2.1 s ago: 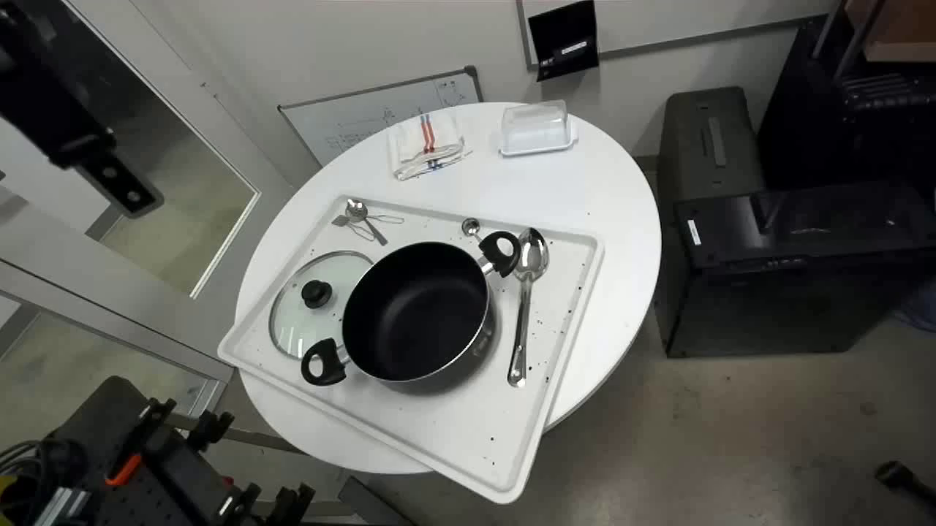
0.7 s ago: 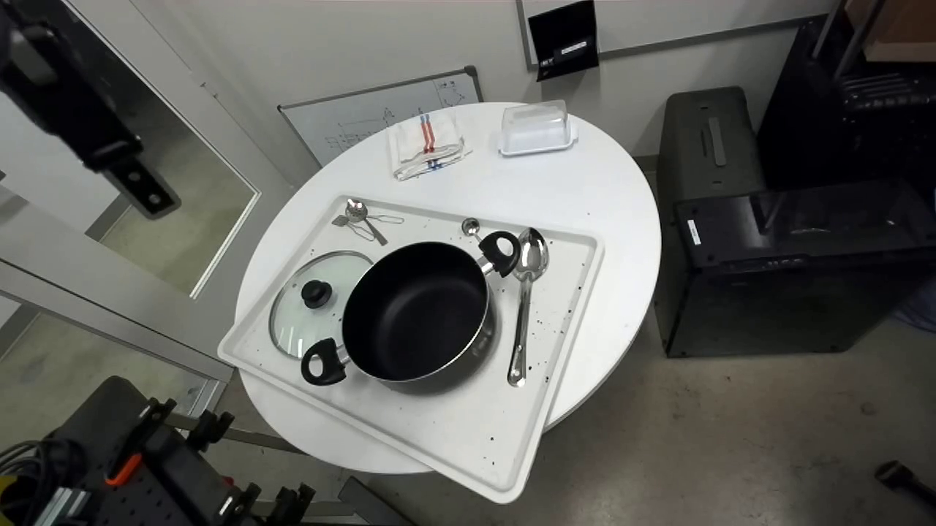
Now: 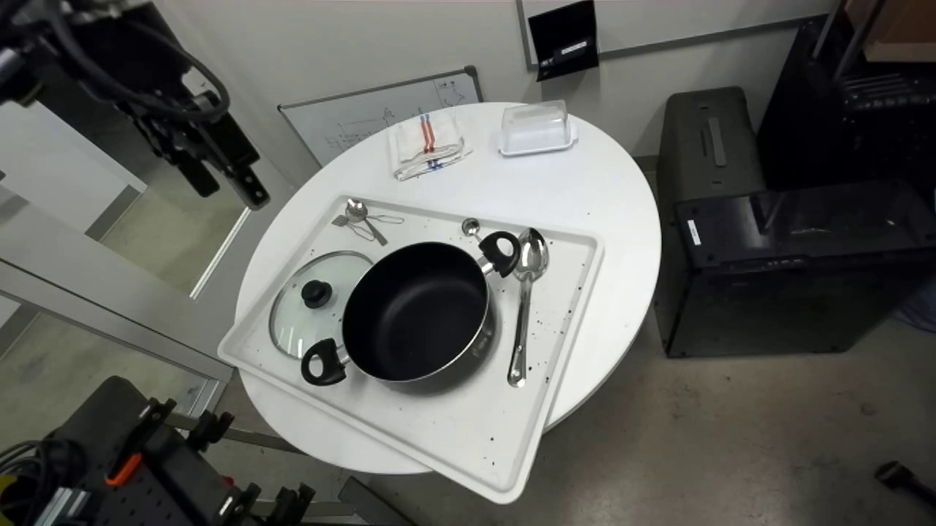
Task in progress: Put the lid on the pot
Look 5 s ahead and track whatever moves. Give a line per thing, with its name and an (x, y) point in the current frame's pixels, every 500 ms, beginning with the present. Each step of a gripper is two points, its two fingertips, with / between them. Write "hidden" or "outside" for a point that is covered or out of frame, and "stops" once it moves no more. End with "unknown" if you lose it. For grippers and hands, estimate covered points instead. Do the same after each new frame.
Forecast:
glass lid with black knob: (323, 305) (323, 305) (323, 305) (323, 305) (323, 305) (325, 305) (326, 304) (325, 296) (323, 288) (308, 274) (291, 267)
gripper: (264, 207)/(218, 195) (290, 215)/(248, 220) (308, 243)/(268, 252) (321, 263)/(282, 272) (332, 278)/(296, 288) (336, 284)/(301, 294) (332, 288)/(313, 293) (332, 287)/(313, 292) (326, 270)/(307, 276) (310, 256)/(290, 263) (293, 247)/(272, 255)

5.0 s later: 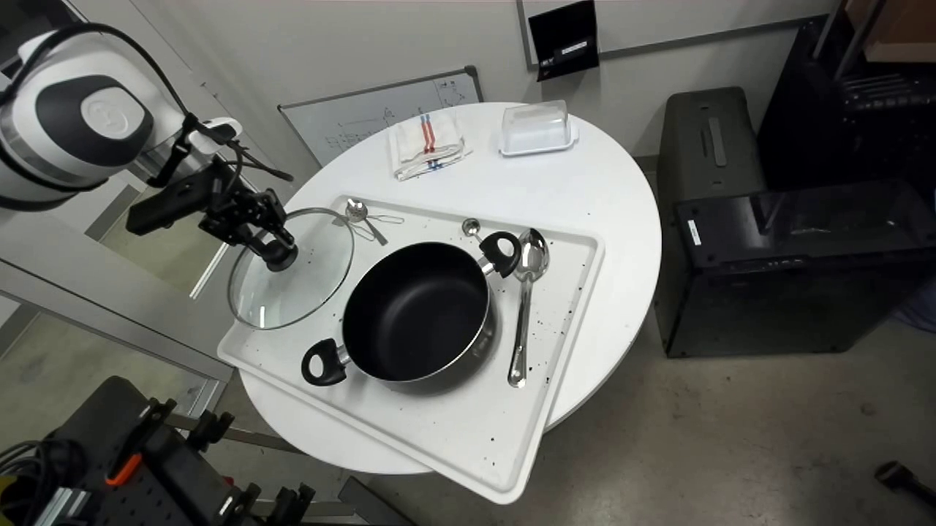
glass lid with black knob: (291, 267) (300, 267) (325, 273) (354, 284) (379, 293) (396, 296) (406, 298) (411, 301) stops
gripper: (293, 247)/(272, 255) (296, 244)/(274, 251) (327, 251)/(305, 256) (359, 264)/(337, 266) (383, 273)/(360, 272) (401, 279)/(378, 275) (412, 284)/(391, 277) (416, 286)/(395, 279) (418, 290)/(397, 283) stops

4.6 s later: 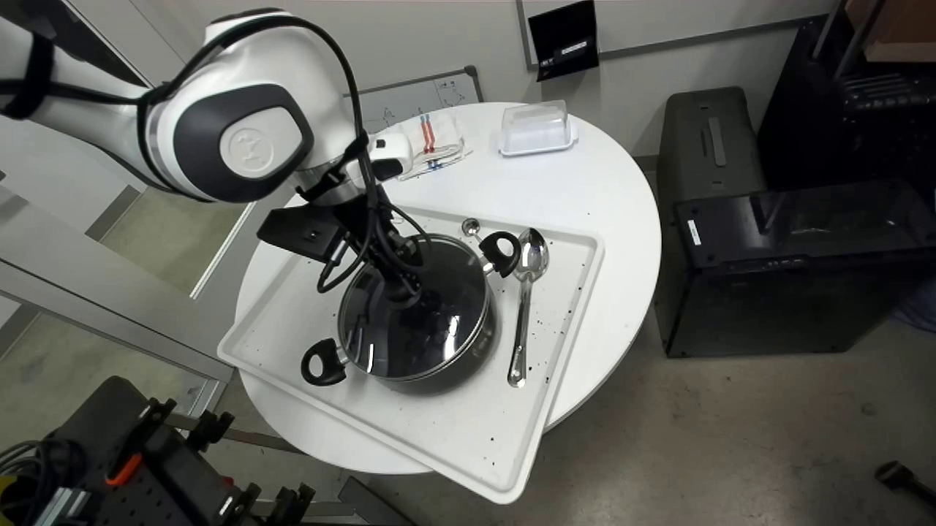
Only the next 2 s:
gripper: (418, 292)/(397, 285) (417, 294)/(396, 287) (417, 298)/(396, 290) (419, 299)/(395, 289) (421, 288)/(382, 272)

